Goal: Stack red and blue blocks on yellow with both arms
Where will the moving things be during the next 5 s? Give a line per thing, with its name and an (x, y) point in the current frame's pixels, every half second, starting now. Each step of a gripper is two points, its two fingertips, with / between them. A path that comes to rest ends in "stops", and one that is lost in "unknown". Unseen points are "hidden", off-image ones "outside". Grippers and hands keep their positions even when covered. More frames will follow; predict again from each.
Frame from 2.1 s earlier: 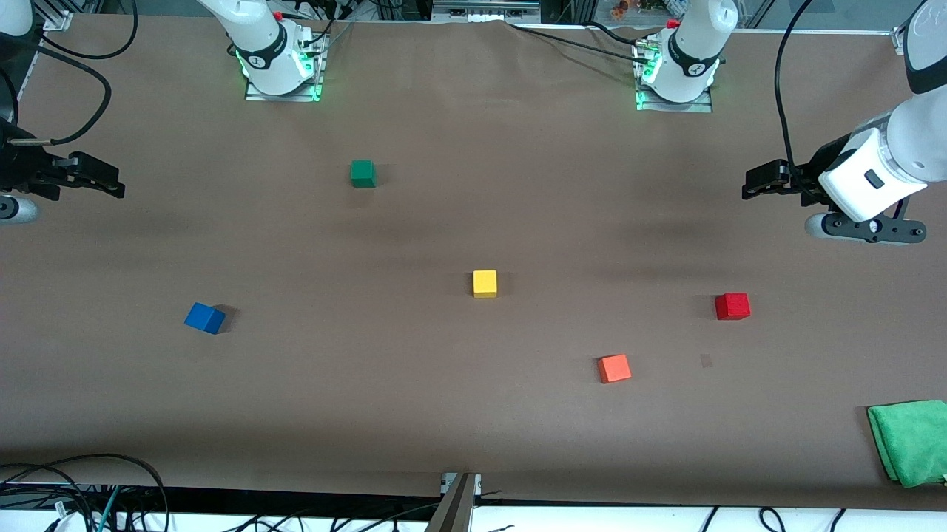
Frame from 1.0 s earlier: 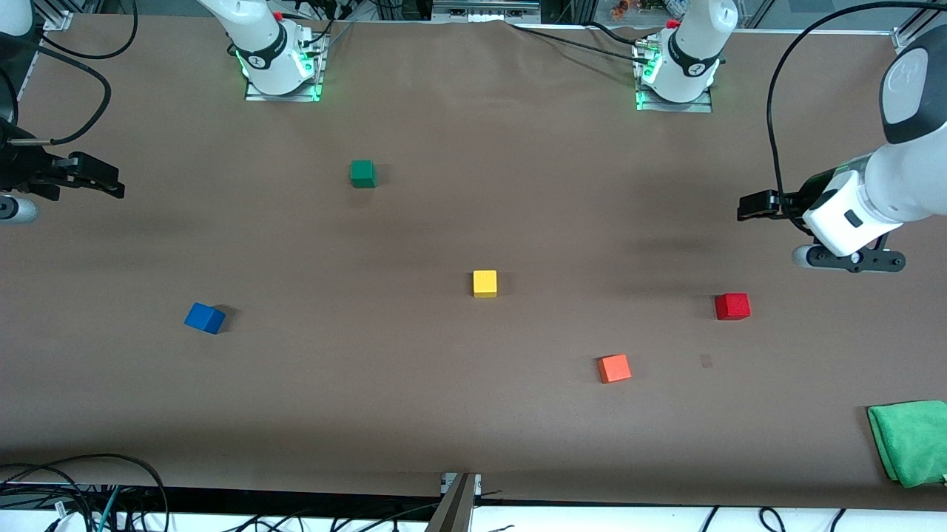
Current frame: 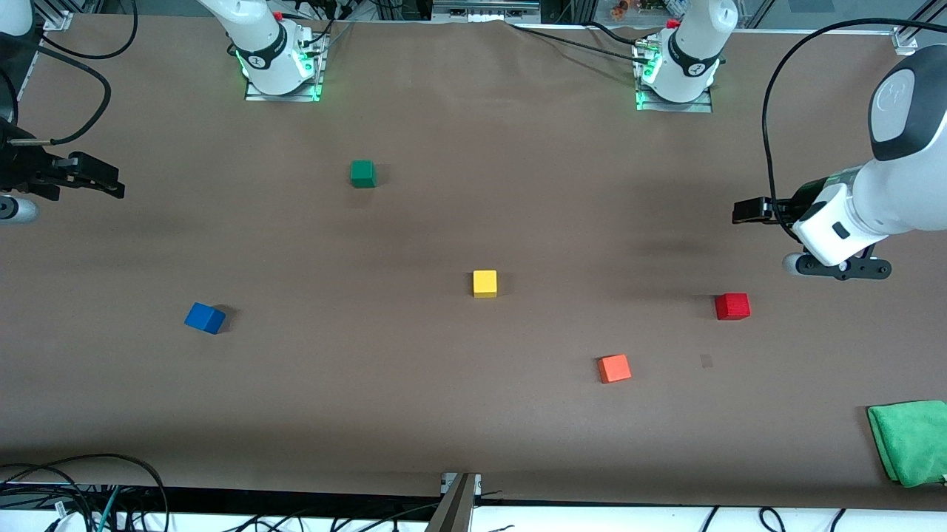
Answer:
robot's left gripper: (735, 217)/(786, 221) (729, 219)/(780, 223) (759, 225)/(813, 237) (762, 261)/(813, 276) (779, 294)/(829, 309) (733, 302)/(776, 307) (726, 312)/(766, 313) (751, 279)/(793, 285) (735, 275)/(779, 283) (732, 273)/(776, 280) (736, 294)/(779, 301)

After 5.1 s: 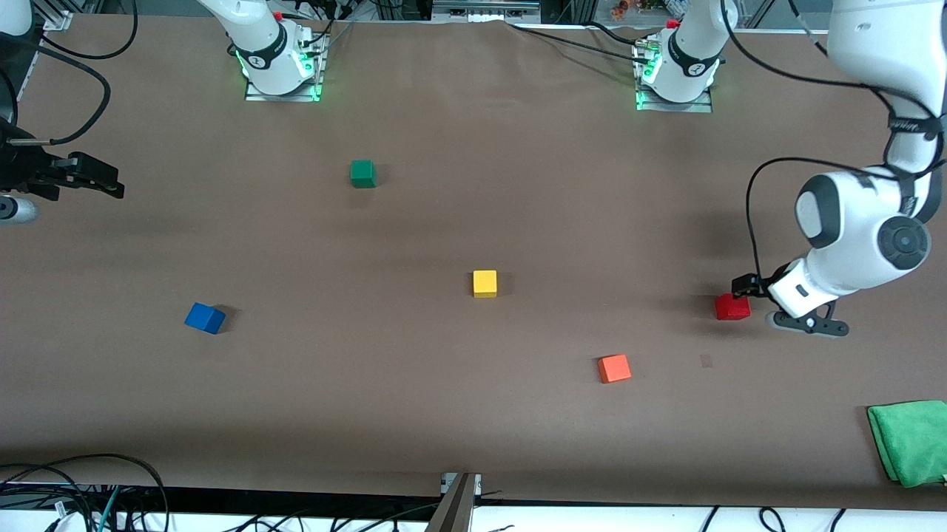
robot's left gripper: (734, 297)/(776, 304) (727, 309)/(767, 314) (722, 320)/(761, 323) (720, 308)/(757, 312) (721, 303)/(759, 308) (725, 306)/(763, 313) (720, 310)/(758, 315) (720, 312)/(752, 316) (725, 314)/(747, 317) (725, 315)/(747, 317) (710, 314)/(733, 315)

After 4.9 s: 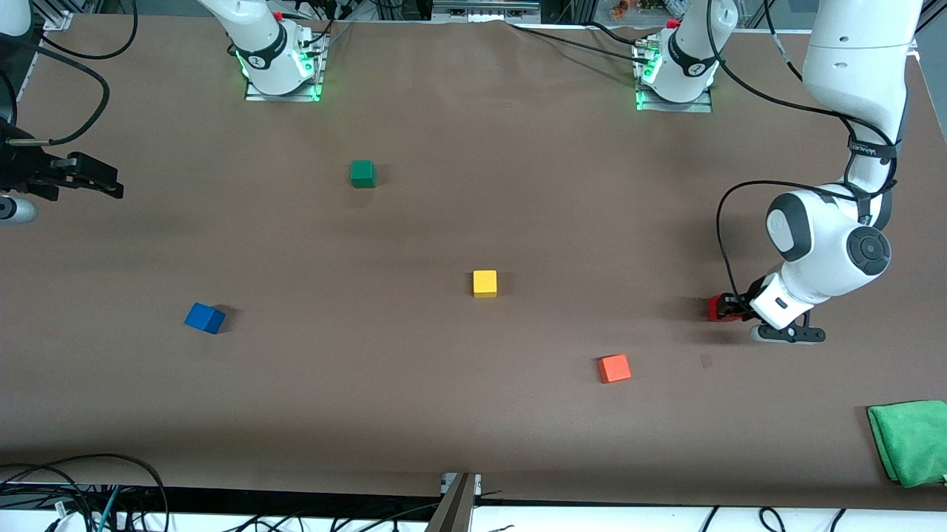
red block: (725, 307) (695, 300) (664, 293) (639, 287) hidden hidden hidden hidden hidden hidden hidden
robot's left gripper: (717, 316)/(739, 317) (694, 313)/(719, 312) (676, 307)/(701, 304) (620, 293)/(645, 285) (559, 260)/(584, 251) (537, 224)/(564, 223) (524, 220)/(550, 220) (484, 241)/(509, 239) (495, 269)/(519, 265) (499, 274)/(523, 270) (484, 271)/(508, 267)
robot's right gripper: (59, 195)/(118, 193) (59, 195)/(119, 193) (70, 204)/(127, 203) (78, 213)/(133, 212) (107, 258)/(157, 258) (150, 298)/(193, 298) (165, 302)/(205, 305) (171, 313)/(211, 316) (177, 316)/(216, 320) stops

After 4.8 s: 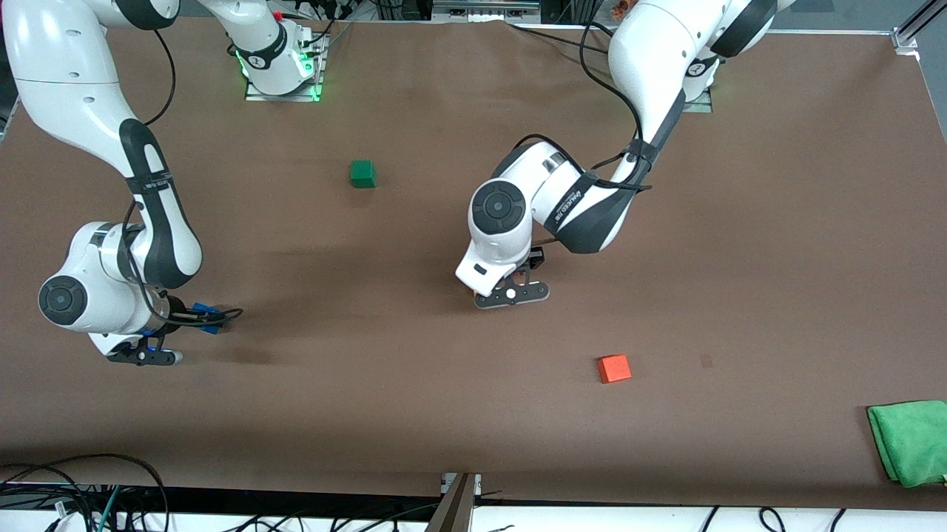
robot's left gripper: (493, 273)/(517, 269) (474, 273)/(499, 270) (468, 285)/(492, 281) (471, 284)/(495, 280) (478, 283)/(502, 279) (485, 284)/(509, 280) (480, 274)/(504, 271) (478, 268)/(501, 266) (461, 270)/(485, 268) (473, 277)/(496, 275) (475, 282)/(499, 280)

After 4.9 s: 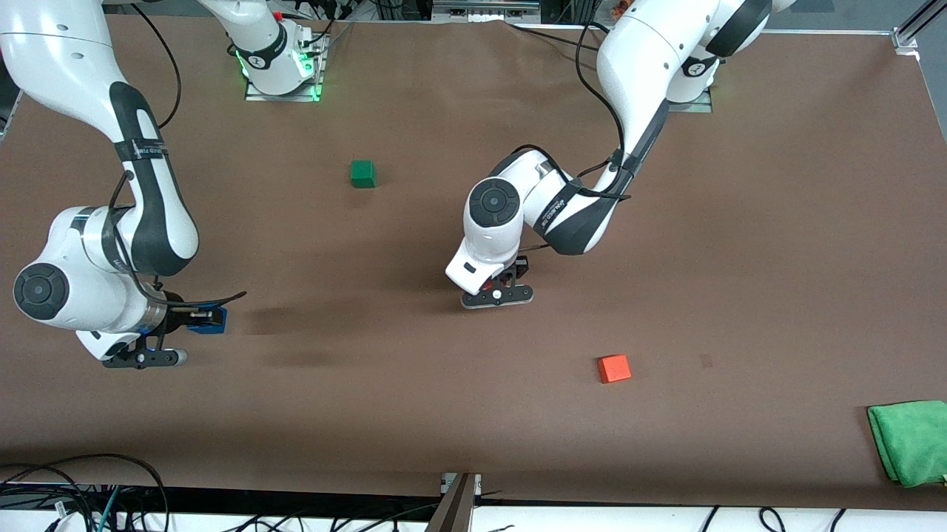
blue block: (209, 319) (209, 319) (209, 319) (209, 319) (209, 319) (211, 318) (227, 313) (283, 300) (374, 284) (444, 277) (475, 271)
robot's left gripper: (476, 282)/(500, 280) (471, 281)/(495, 278) (475, 285)/(499, 282) (475, 286)/(498, 283) (469, 288)/(508, 283) (465, 284)/(507, 279) (487, 241)/(534, 236) (622, 247)/(676, 255) (643, 251)/(697, 259) (731, 269)/(784, 280) (794, 290)/(845, 299)
robot's right gripper: (193, 321)/(218, 321) (193, 321)/(218, 321) (193, 321)/(218, 321) (193, 321)/(218, 321) (193, 321)/(217, 321) (193, 319)/(218, 319) (207, 318)/(233, 316) (261, 304)/(288, 304) (359, 281)/(386, 284) (435, 280)/(460, 284) (466, 272)/(491, 275)

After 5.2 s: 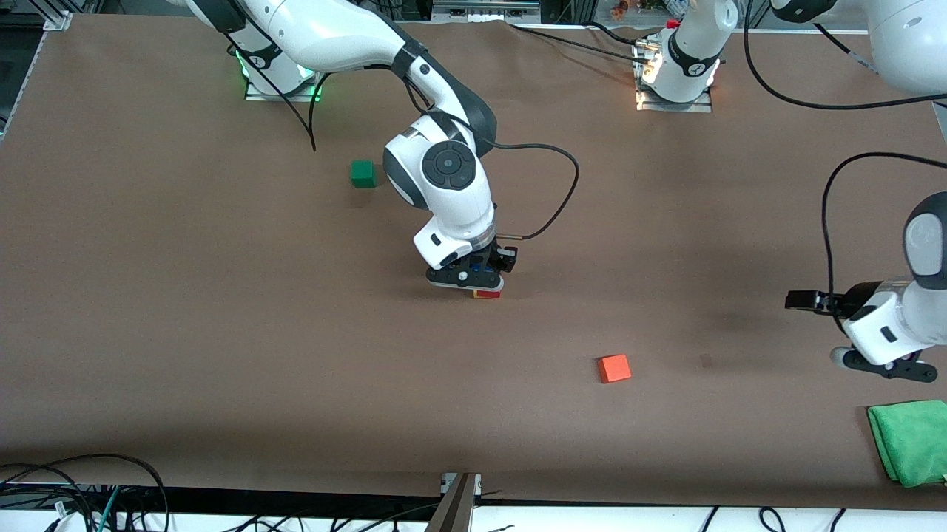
robot's left gripper: (789, 302)/(839, 311) (759, 310)/(807, 318) (760, 279)/(808, 286) (787, 217)/(839, 227) (807, 153)/(863, 164) (795, 159)/(852, 169) (779, 177)/(837, 183) (773, 205)/(830, 209) (754, 233)/(810, 232) (752, 232)/(812, 230) (773, 233)/(835, 231)
robot's right gripper: (471, 272)/(496, 274) (474, 272)/(499, 274) (474, 272)/(499, 274) (469, 273)/(503, 276) (444, 263)/(490, 267) (299, 267)/(353, 264) (98, 248)/(159, 248) (68, 174)/(130, 177) (82, 168)/(142, 171) stops

